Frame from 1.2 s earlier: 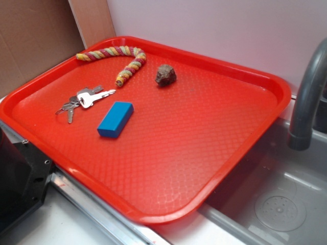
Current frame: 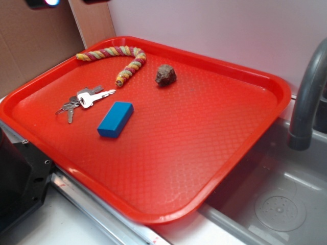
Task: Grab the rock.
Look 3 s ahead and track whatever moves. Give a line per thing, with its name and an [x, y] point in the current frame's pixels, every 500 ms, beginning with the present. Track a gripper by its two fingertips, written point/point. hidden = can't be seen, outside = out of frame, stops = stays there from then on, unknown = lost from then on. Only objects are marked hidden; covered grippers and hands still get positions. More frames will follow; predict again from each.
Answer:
brown rock: [166, 76] [166, 76] [166, 76] [170, 75] [174, 74] [158, 63] [133, 37]
robot's right gripper: [60, 9]/[102, 4] [119, 35]/[160, 35] [146, 59]/[183, 63] [156, 71]/[190, 79] [161, 75]/[185, 80] [149, 77]/[172, 81] [131, 43]/[156, 44]

